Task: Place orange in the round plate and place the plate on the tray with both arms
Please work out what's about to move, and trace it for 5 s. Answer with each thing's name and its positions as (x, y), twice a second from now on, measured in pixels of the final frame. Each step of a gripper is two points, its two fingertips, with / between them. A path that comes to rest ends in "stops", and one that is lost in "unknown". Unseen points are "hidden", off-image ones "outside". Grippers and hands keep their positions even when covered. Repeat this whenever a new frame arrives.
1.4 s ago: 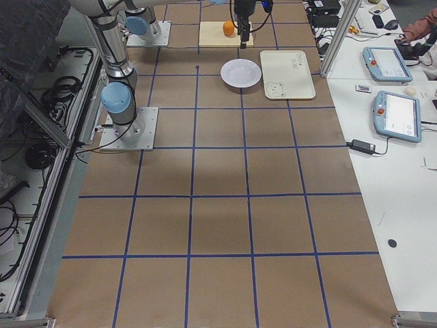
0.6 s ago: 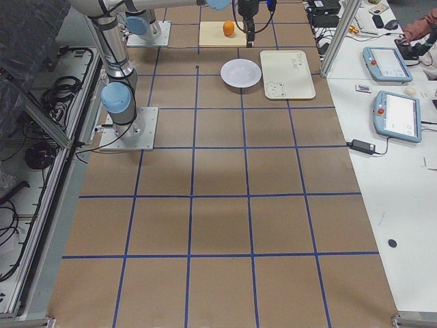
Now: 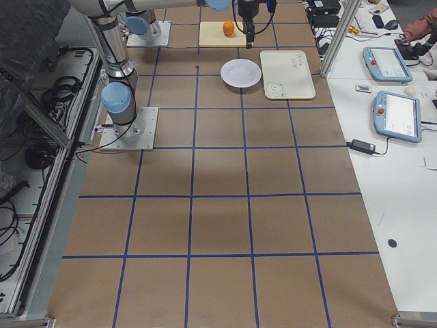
orange: (228, 28) (228, 28) (228, 28) (228, 28) (231, 25) (234, 23) (235, 40) (235, 59) (236, 64) (237, 68) hidden
left gripper: outside outside outside (232, 29)/(231, 23) (233, 27)/(233, 22) (235, 26)/(235, 21) (235, 44)/(235, 39) (235, 62)/(235, 56) (237, 59)/(237, 53) (239, 56)/(239, 50) outside
right gripper: (249, 49)/(249, 42) (249, 49)/(249, 43) (249, 49)/(249, 43) (248, 50)/(248, 44) (248, 50)/(248, 44) (248, 50)/(248, 44) (248, 50)/(248, 44) (248, 51)/(248, 45) (248, 52)/(248, 46) (249, 54)/(249, 48) (246, 67)/(246, 60)

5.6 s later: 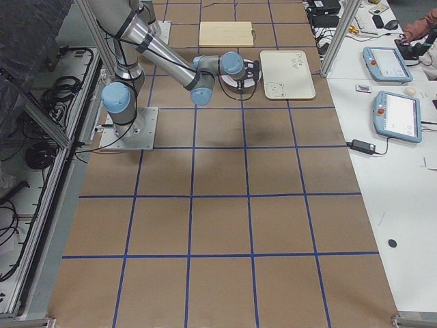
orange: hidden (237, 70) (237, 70) (237, 70) (237, 70) (238, 68) (234, 64) (239, 62) (254, 55) (274, 53) (285, 56)
white round plate: (241, 73) (241, 73) (241, 73) (241, 73) (241, 73) (242, 71) (242, 67) (245, 66) (257, 61) (276, 58) (287, 61)
right gripper: (240, 91)/(240, 84) (236, 75)/(238, 80) (233, 69)/(236, 80) (231, 70)/(233, 81) (230, 70)/(232, 80) (230, 72)/(231, 78) (231, 70)/(232, 74) (235, 67)/(235, 72) (249, 59)/(249, 64) (271, 56)/(270, 61) (283, 61)/(282, 66)

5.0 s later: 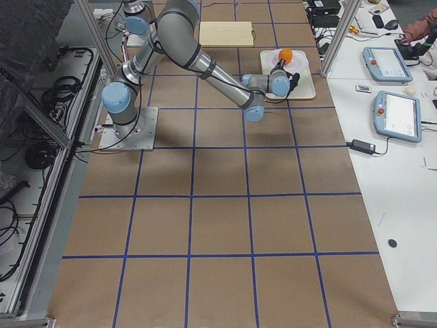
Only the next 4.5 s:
orange: (285, 56) (284, 60) hidden hidden hidden hidden (286, 75) stops
white round plate: (287, 61) (286, 66) (285, 69) (285, 71) stops
right gripper: (283, 61)/(282, 66) (282, 65)/(282, 71) (280, 73)/(281, 76) (279, 84)/(280, 82) (277, 94)/(279, 88) (264, 75)/(266, 69) (251, 56)/(253, 50) (251, 53)/(252, 47) (251, 51)/(251, 45) (251, 49)/(251, 43)

